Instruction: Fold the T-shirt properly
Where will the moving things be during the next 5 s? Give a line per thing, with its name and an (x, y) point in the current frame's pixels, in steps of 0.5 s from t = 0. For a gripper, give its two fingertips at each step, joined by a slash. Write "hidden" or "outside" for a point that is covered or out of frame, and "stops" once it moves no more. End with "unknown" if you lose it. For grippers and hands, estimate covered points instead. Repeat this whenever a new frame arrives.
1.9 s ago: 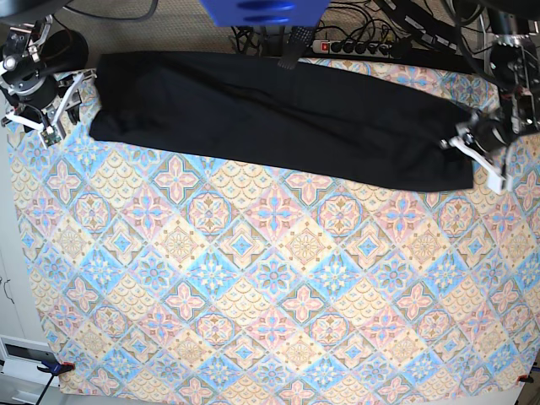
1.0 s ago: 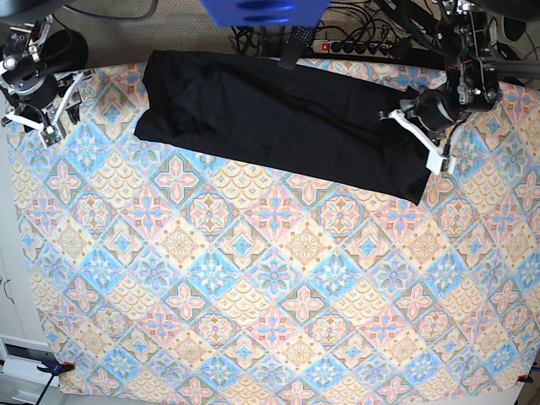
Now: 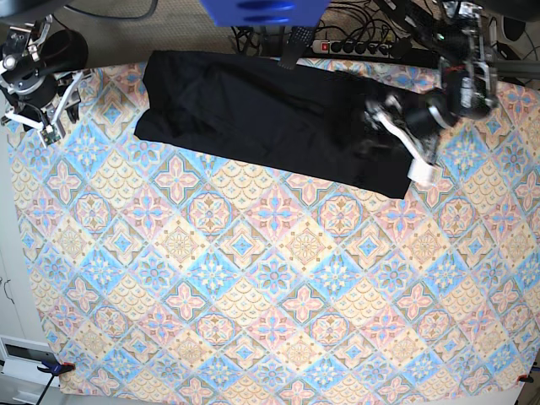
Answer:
black T-shirt: (276, 120) (277, 120) (278, 121) (278, 121) (279, 121) (281, 121) (277, 123) (251, 135) (251, 139) (263, 141) (282, 139)
robot's left gripper: (381, 144)/(357, 140) (438, 138)/(413, 135) (435, 136)/(410, 134) (434, 136)/(409, 134) (435, 136)/(410, 134) (434, 137)/(410, 134) (434, 137)/(410, 134) (435, 138)/(410, 136) (418, 135)/(414, 134) (410, 129)/(406, 129) (405, 124)/(401, 124)
robot's right gripper: (70, 107)/(53, 115) (121, 78)/(103, 90) (147, 116)/(129, 128) (146, 83)/(122, 93) (154, 83)/(130, 91) (195, 91)/(174, 101) (180, 94)/(178, 95) (133, 132)/(132, 132) (124, 162)/(123, 162) (171, 164)/(169, 165) (232, 158)/(231, 160)

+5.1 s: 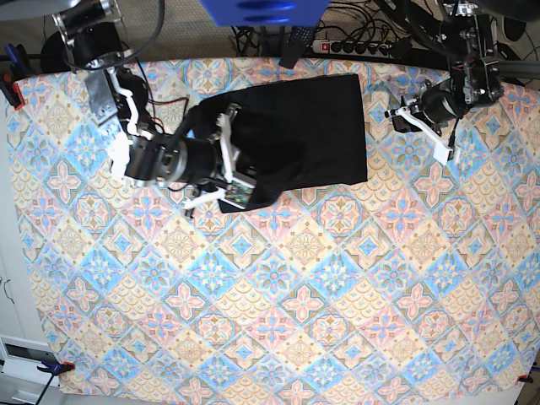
black T-shirt: (285, 138) (300, 137) (306, 135) stops
robot's left gripper: (403, 120)/(399, 120) (396, 116)/(393, 116) (396, 116)/(393, 116) (400, 117)/(396, 118) (419, 127)/(398, 127) (419, 148)/(400, 131) (401, 134)/(390, 118) (400, 146)/(385, 132) (400, 131)/(386, 118) (392, 114)/(378, 101) (378, 128)/(365, 115)
robot's right gripper: (248, 162)/(247, 164) (301, 168)/(300, 171) (336, 131)/(334, 152) (275, 165)/(269, 185) (257, 165)/(249, 184) stops

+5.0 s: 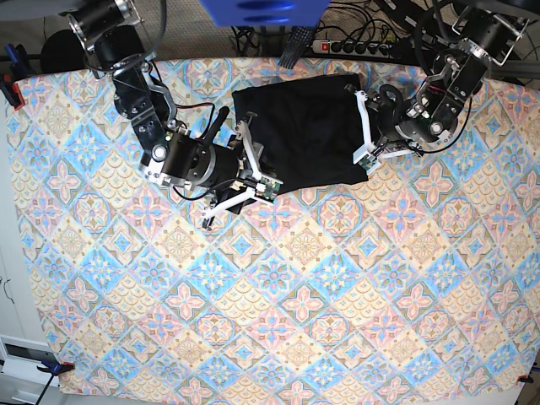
robot's left gripper: (378, 128)/(365, 115) (384, 151)/(381, 149) (391, 186)/(388, 183) (390, 188)/(383, 177) (416, 178)/(396, 168) (403, 164)/(384, 162) (362, 121)/(347, 125) (347, 123)/(333, 128) (335, 134)/(322, 140) (350, 150)/(339, 158) (326, 152)/(325, 153)
robot's right gripper: (257, 169)/(249, 187) (258, 167)/(250, 186) (258, 166)/(250, 184) (270, 152)/(264, 171) (265, 147)/(259, 165) (259, 146)/(253, 165) (260, 144)/(254, 163) (262, 145)/(256, 164) (252, 145)/(246, 163) stops

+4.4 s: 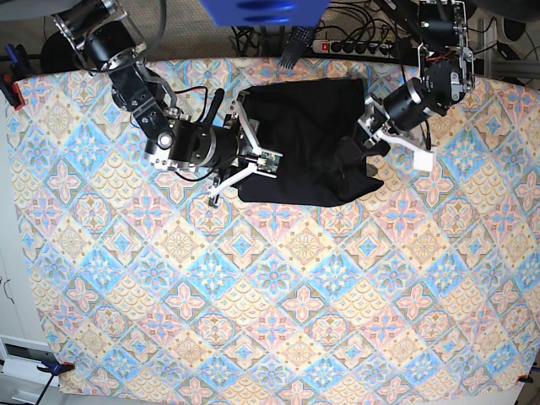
black T-shirt: (305, 142) (305, 142) (305, 142) (306, 139) (307, 137) (309, 131) (309, 128) (307, 132) (310, 130) (321, 125) (334, 120)
robot's left gripper: (350, 145)/(339, 153) (330, 154)/(326, 158) (341, 112)/(340, 113) (347, 81)/(347, 81) (347, 72)/(346, 72) (348, 54)/(347, 54) (367, 79)/(366, 79) (350, 76)/(349, 76) (363, 70)/(362, 69) (406, 78)/(405, 77) (412, 82)/(397, 78)
robot's right gripper: (252, 145)/(246, 163) (252, 145)/(246, 164) (253, 147)/(246, 165) (254, 155)/(251, 163) (237, 172)/(234, 178) (264, 177)/(261, 183) (266, 191)/(264, 196) (289, 160)/(287, 165) (278, 159)/(275, 163) (272, 166)/(270, 171) (270, 159)/(268, 163)

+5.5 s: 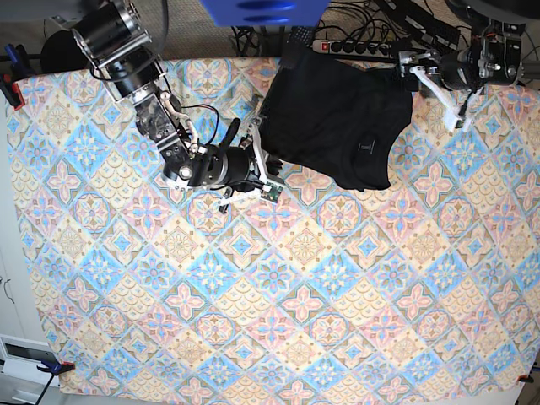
black T-shirt: (336, 119) (334, 119) (329, 121) (321, 132) (317, 143) (317, 150) (319, 150) (313, 153) (240, 139) (241, 139) (248, 139)
robot's left gripper: (443, 79)/(400, 73) (391, 50)/(390, 50) (388, 92)/(386, 91) (382, 137)/(381, 136) (358, 177)/(356, 176) (413, 161)/(411, 160) (402, 123)/(400, 123) (351, 147)/(349, 147) (282, 153)/(280, 153) (333, 144)/(331, 144) (364, 139)/(362, 139)
robot's right gripper: (265, 161)/(263, 165) (260, 164)/(257, 168) (263, 156)/(261, 160) (243, 158)/(240, 163) (239, 158)/(236, 163) (248, 137)/(246, 142) (289, 130)/(287, 135) (260, 154)/(258, 158) (192, 155)/(189, 158) (210, 122)/(208, 126) (219, 106)/(219, 109)

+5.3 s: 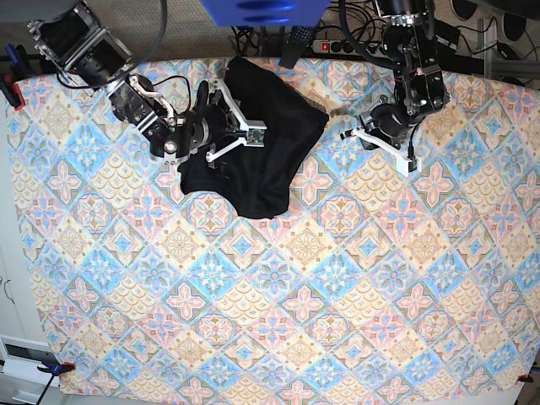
black T-shirt: (251, 139) (225, 153) (183, 166) (184, 166) (183, 166) (183, 165) (184, 165) (184, 165) (178, 167) (148, 174) (138, 175)
robot's right gripper: (230, 104)/(230, 107) (170, 141)/(169, 143) (124, 177)/(122, 180) (133, 160)/(131, 164) (192, 145)/(191, 148) (202, 124)/(201, 128) (211, 136)/(210, 139) (233, 137)/(232, 140) (227, 143)/(226, 145) (178, 160)/(176, 162) (175, 171)/(173, 173)

